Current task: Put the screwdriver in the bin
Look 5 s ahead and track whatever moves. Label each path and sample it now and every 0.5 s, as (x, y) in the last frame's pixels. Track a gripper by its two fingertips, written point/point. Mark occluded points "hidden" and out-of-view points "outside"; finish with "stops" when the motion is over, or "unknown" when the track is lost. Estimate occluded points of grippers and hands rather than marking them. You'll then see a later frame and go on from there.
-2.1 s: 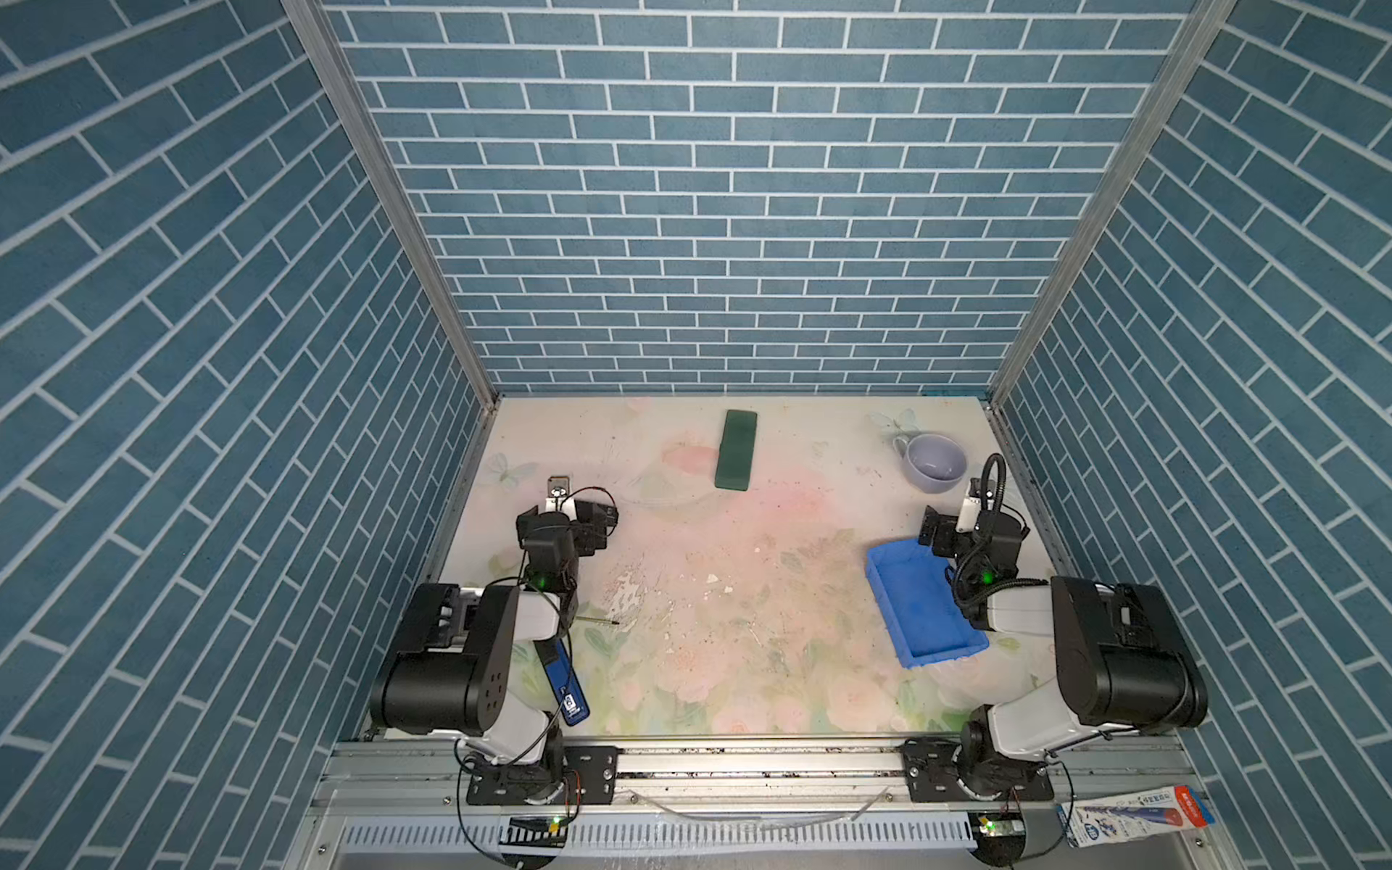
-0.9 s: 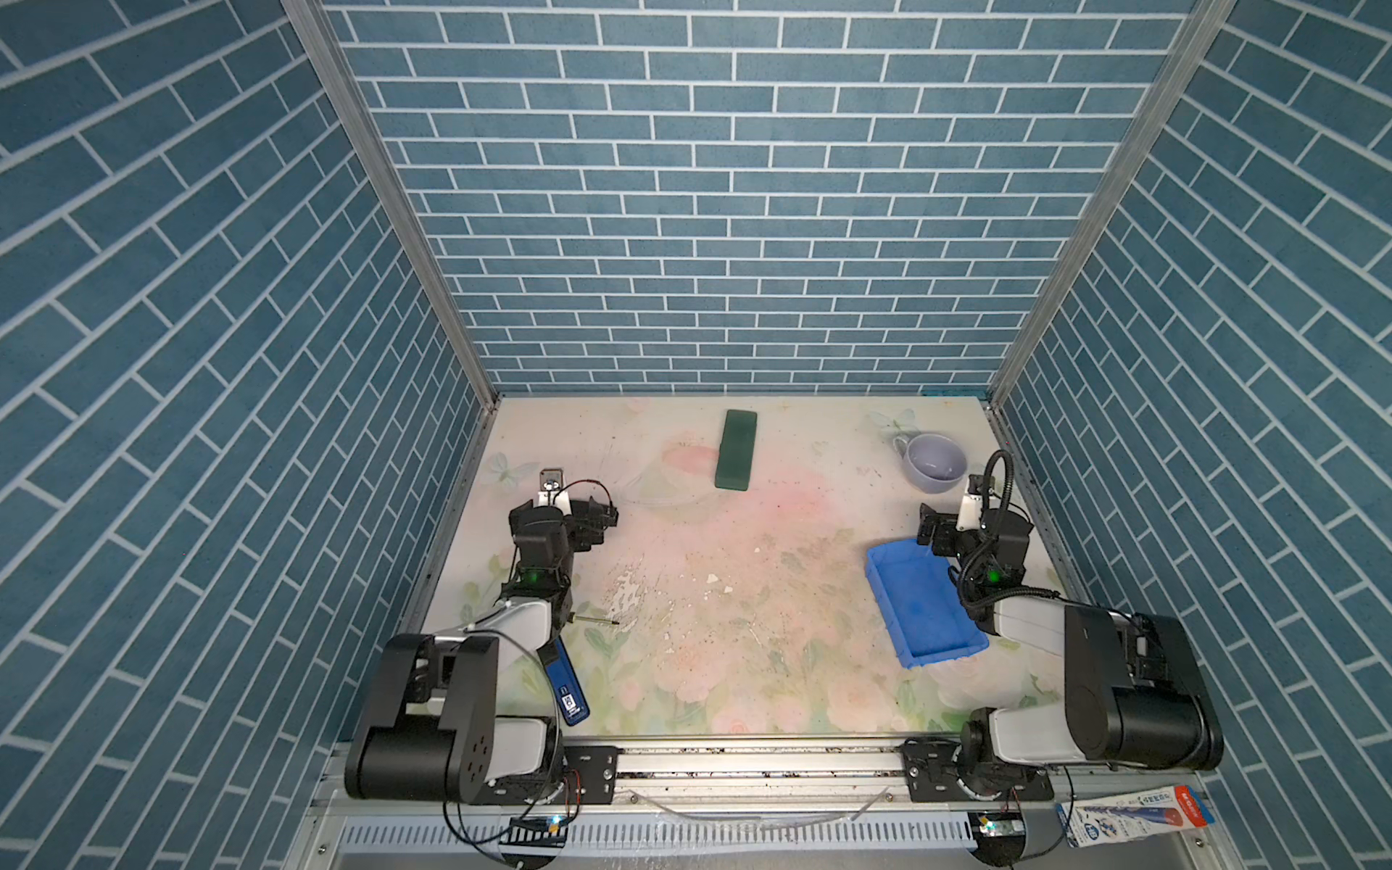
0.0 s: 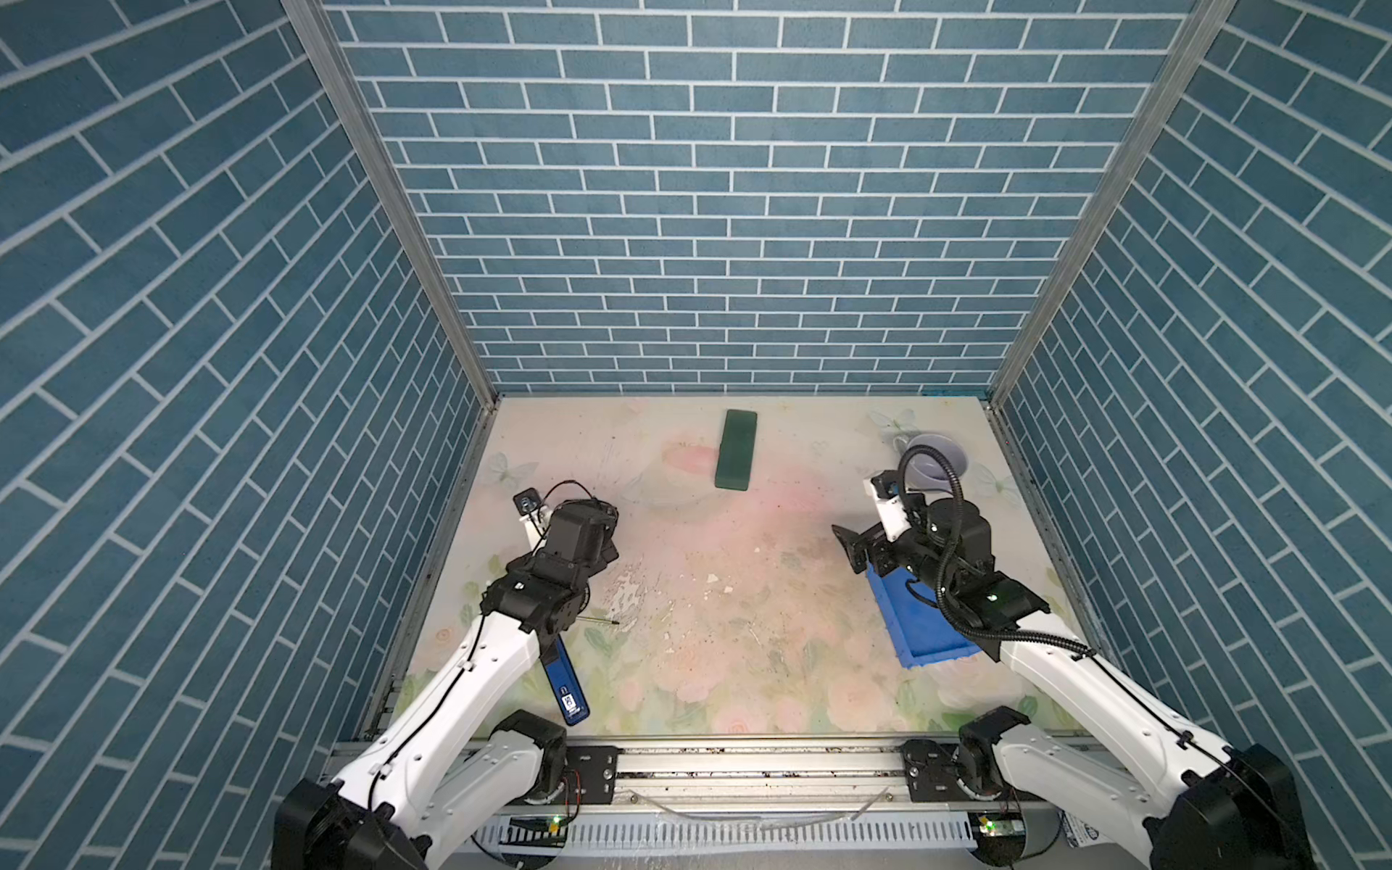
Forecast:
black and yellow screwdriver: (581, 618) (581, 618) (581, 618) (580, 617) (579, 612) (583, 607) (581, 578) (642, 512) (741, 466) (774, 450) (782, 449)
left gripper: (511, 572)/(585, 552) (543, 595)/(592, 568) (553, 621)/(581, 587) (555, 630)/(571, 596) (556, 618)/(568, 598) (561, 614)/(570, 596) (559, 591)/(570, 574) (622, 514)/(633, 499) (732, 462)/(743, 453) (767, 443)/(776, 437) (773, 442)/(784, 435)
right gripper: (833, 526)/(903, 518) (746, 577)/(804, 550) (731, 594)/(787, 564) (732, 596)/(788, 566) (736, 598)/(791, 567) (737, 598)/(792, 568) (733, 590)/(790, 562) (735, 535)/(791, 512) (766, 468)/(800, 456) (775, 459)/(791, 452) (780, 457)/(788, 451)

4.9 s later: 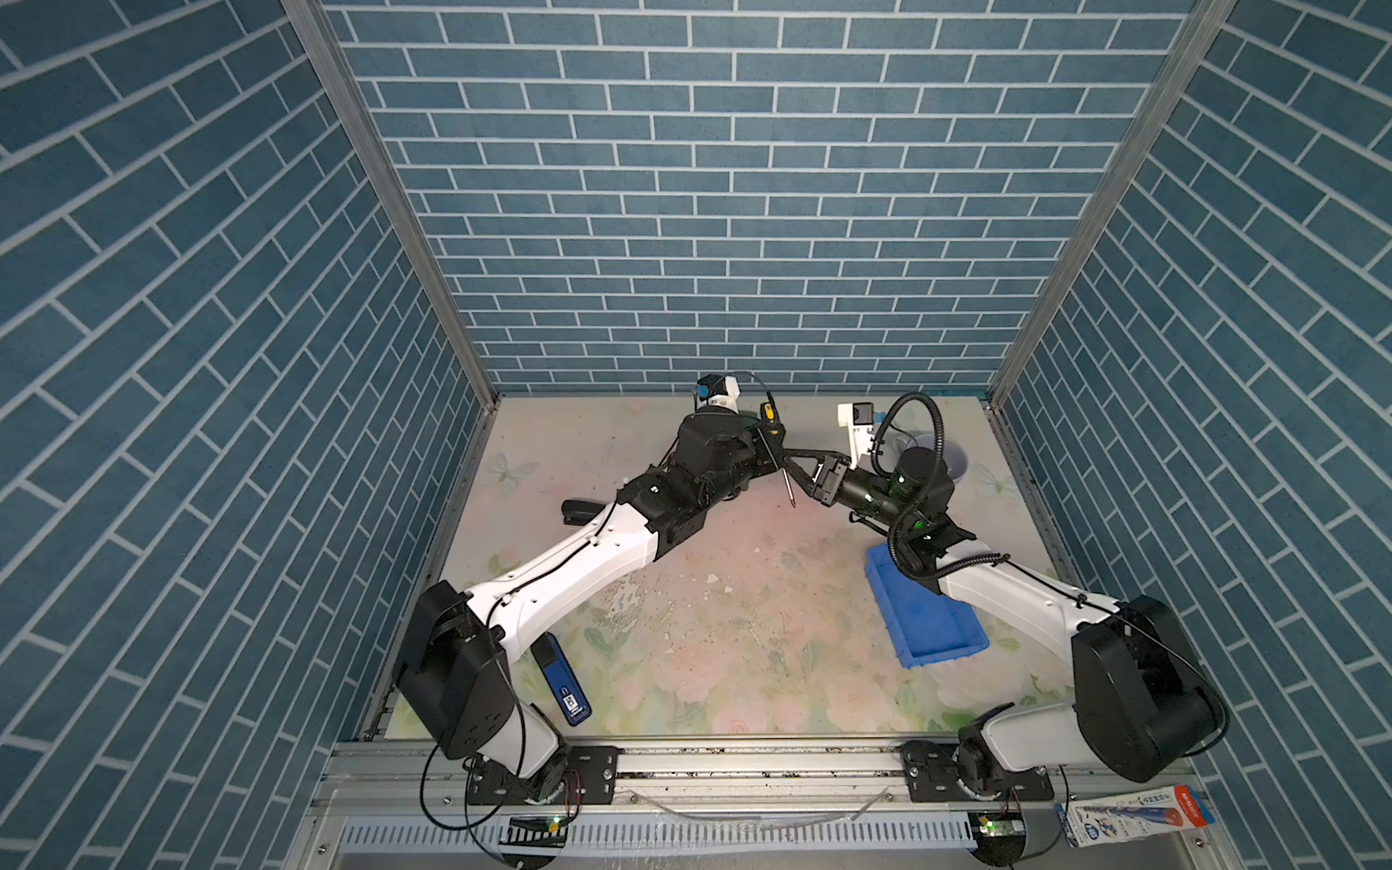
black and yellow screwdriver: (781, 448) (790, 452) (803, 459) (870, 483) (920, 539) (927, 584) stops
left gripper: (772, 442)/(783, 435) (781, 446)/(792, 437) (790, 450)/(803, 437) (816, 513)/(842, 463) (838, 590)/(878, 553) (835, 622)/(882, 597) (822, 625)/(869, 598) (811, 622)/(857, 593) (689, 586)/(755, 573) (537, 542)/(629, 550) (528, 534)/(614, 538)
right gripper: (779, 457)/(787, 450) (785, 461)/(794, 452) (798, 463)/(807, 455) (863, 487)/(877, 485) (913, 552)/(926, 549) (917, 595)/(931, 593) (910, 583)/(940, 587) (906, 565)/(954, 576) (921, 544)/(983, 558) (942, 522)/(1016, 537) (932, 517)/(1007, 530)

